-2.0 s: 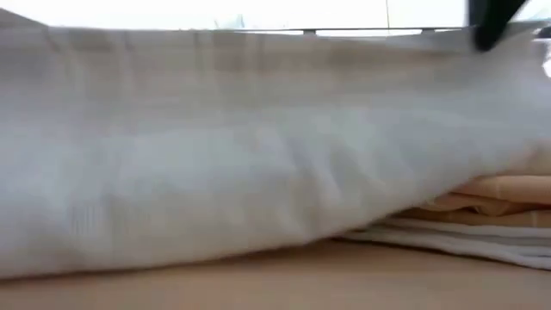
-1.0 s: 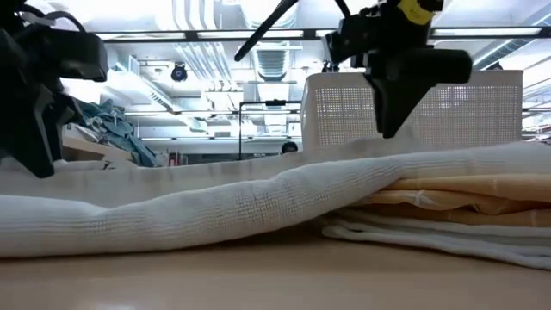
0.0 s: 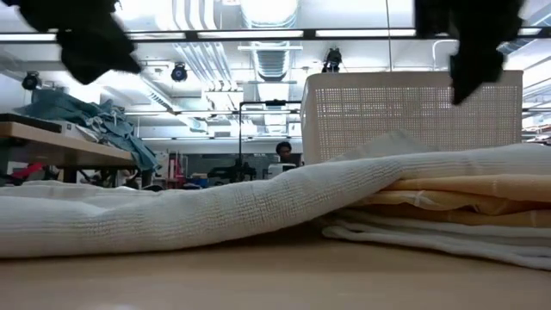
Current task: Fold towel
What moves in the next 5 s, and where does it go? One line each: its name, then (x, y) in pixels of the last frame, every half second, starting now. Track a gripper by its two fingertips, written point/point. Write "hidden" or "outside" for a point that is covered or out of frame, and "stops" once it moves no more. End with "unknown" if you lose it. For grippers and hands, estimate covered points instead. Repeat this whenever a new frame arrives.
cream woven towel: (250, 203) (250, 203) (250, 203) (250, 201) (263, 185) (232, 172) (189, 183) (152, 176) (133, 175) (124, 175) (118, 174)
robot's left gripper: (131, 80)/(125, 64) (261, 94)/(266, 87) (363, 170)/(373, 170) (370, 176)/(381, 175) (300, 104)/(302, 102) (105, 85)/(101, 79) (82, 94)/(80, 89) outside outside outside outside
robot's right gripper: (449, 86)/(448, 98) (473, 134)/(480, 153) (463, 160)/(470, 185) (420, 144)/(424, 175) (409, 112)/(409, 113) (337, 57)/(337, 57) (227, 93)/(227, 93) (138, 79)/(138, 79) (94, 84)/(94, 84) (90, 82)/(90, 82) (85, 78)/(85, 78)

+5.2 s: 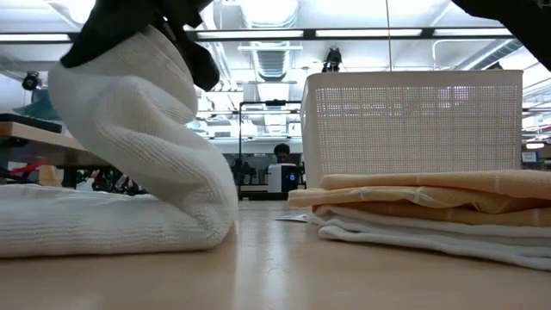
cream woven towel: (115, 174) (110, 177) (104, 180) (99, 183) (95, 187) (91, 190) (88, 191) (86, 192) stops
robot's right gripper: (81, 75)/(81, 75) (56, 60)/(58, 61) (32, 67)/(59, 88) (18, 54)/(71, 97) (99, 51)/(138, 92) (131, 154)/(156, 155) (29, 116)/(50, 125) outside outside outside outside

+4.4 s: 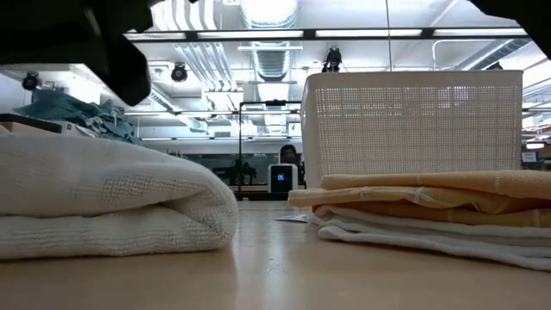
cream woven towel: (86, 195) (86, 195) (86, 195) (86, 195) (85, 192) (74, 186) (58, 188) (49, 196) (45, 200) (59, 205) (93, 202)
robot's left gripper: outside outside outside (1, 178)/outside (37, 156)/(37, 156) (13, 118)/(13, 118) (17, 108)/(17, 108) outside outside outside outside
robot's right gripper: outside outside outside (8, 117)/(8, 117) (13, 125)/(13, 125) (3, 120)/(3, 120) (38, 139)/(38, 139) outside outside outside/(3, 202) (117, 241)/(117, 241)

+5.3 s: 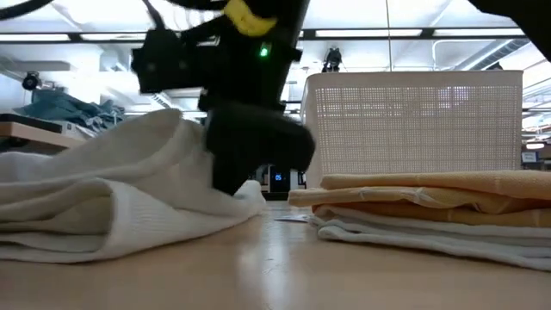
cream woven towel: (116, 196) (141, 182) (164, 198) (171, 203) (173, 203) (174, 205) (169, 210) (174, 183) (169, 164) (159, 142) (168, 148)
robot's left gripper: outside outside outside/(4, 232) (30, 223)/(34, 212) (39, 232)/(42, 222) (43, 230)/(43, 220) (44, 230)/(44, 220) (43, 230)/(43, 221) (53, 227)/(54, 219) outside outside
robot's right gripper: (214, 206)/(214, 206) (236, 137)/(236, 137) (275, 145)/(275, 146) (311, 139)/(309, 140) (213, 88)/(221, 102) (205, 154)/(215, 160) (211, 225)/(220, 217) (195, 137)/(195, 137) (163, 56)/(163, 56) (175, 46)/(175, 46) outside

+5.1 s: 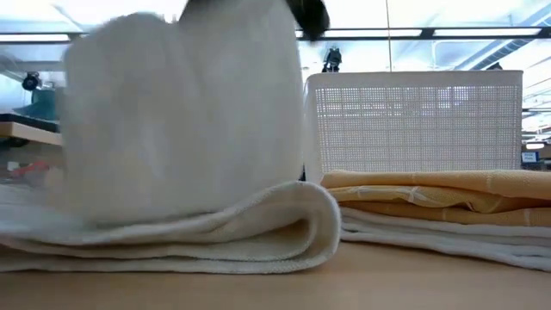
cream woven towel: (170, 151) (171, 163) (172, 175) (173, 185) (175, 187) (176, 189) (176, 191) (176, 191) (176, 192) (176, 197) (173, 197)
robot's left gripper: outside (54, 132)/(52, 122) (76, 97)/(54, 78) (105, 136)/(63, 136) (138, 170)/(123, 179) (116, 83)/(109, 75) (10, 67)/(9, 67) (72, 146)/(35, 147) (96, 123)/(63, 129) (108, 170)/(77, 178) (52, 190)/(23, 190)
robot's right gripper: (181, 25)/(181, 25) (161, 150)/(161, 150) (166, 133)/(166, 133) (166, 136)/(166, 136) (166, 138)/(166, 138) (170, 148)/(170, 148) (174, 155)/(174, 155) (173, 155)/(174, 155) (173, 156)/(173, 156) stops

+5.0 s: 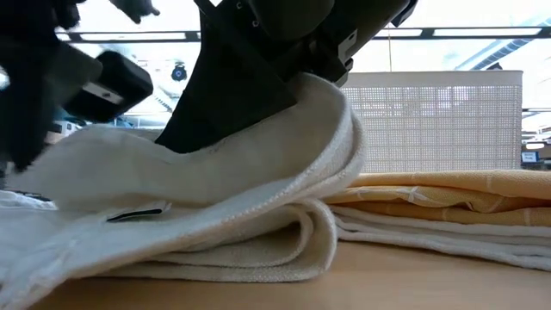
cream woven towel: (173, 197) (173, 197) (176, 201) (178, 199) (181, 196) (184, 194) (173, 199) (170, 203) (170, 203) (169, 201) (169, 198)
robot's left gripper: (52, 190)/(23, 190) (84, 127)/(80, 127) (103, 216)/(61, 225) outside (156, 105)/(155, 105) (137, 92)/(137, 92) (71, 39)/(55, 31) outside outside (26, 182)/(21, 182) (77, 180)/(74, 179)
robot's right gripper: (171, 159)/(171, 159) (171, 159)/(171, 159) (170, 160)/(171, 160) (172, 165)/(173, 165) (170, 167)/(171, 167) (191, 154)/(212, 155) (191, 155)/(218, 156) (188, 135)/(215, 140) (121, 79)/(153, 85) (79, 156)/(115, 149) (117, 148)/(128, 143)

